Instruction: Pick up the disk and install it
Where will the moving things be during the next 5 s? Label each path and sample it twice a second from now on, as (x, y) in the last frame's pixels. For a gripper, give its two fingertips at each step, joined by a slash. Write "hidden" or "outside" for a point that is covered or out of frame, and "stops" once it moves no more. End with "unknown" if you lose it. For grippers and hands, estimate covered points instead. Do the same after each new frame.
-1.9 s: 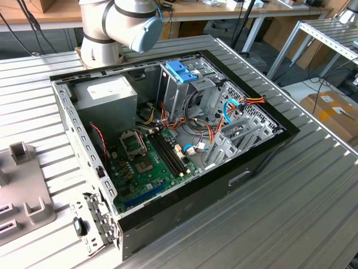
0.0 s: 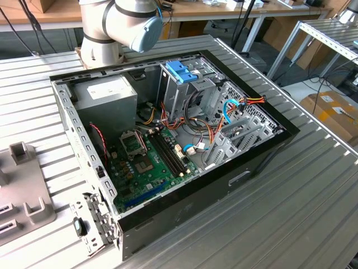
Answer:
hard disk in blue caddy: hidden hidden hidden hidden hidden hidden hidden (3, 80) (4, 77) (5, 73) (6, 68)

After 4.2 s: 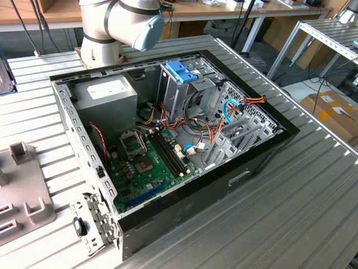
hard disk in blue caddy: (4, 75) (5, 71) (6, 67) (7, 62) (8, 58) (9, 54) (10, 52) (10, 52) (11, 51) (12, 50) (13, 49)

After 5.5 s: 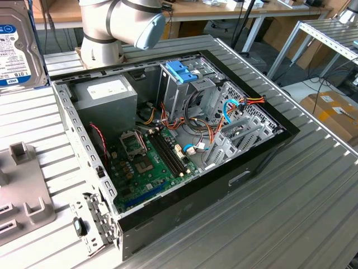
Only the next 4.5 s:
hard disk in blue caddy: (15, 48) (16, 48) (18, 48) (21, 47) (25, 47) (28, 46) (32, 46) (35, 45) stops
gripper: outside outside outside outside/(4, 28) (8, 18)/(11, 27) (13, 18)/(17, 26) (20, 17)/(24, 26) (26, 17)/(30, 25) (29, 17)/(33, 25) (29, 17)/(33, 25)

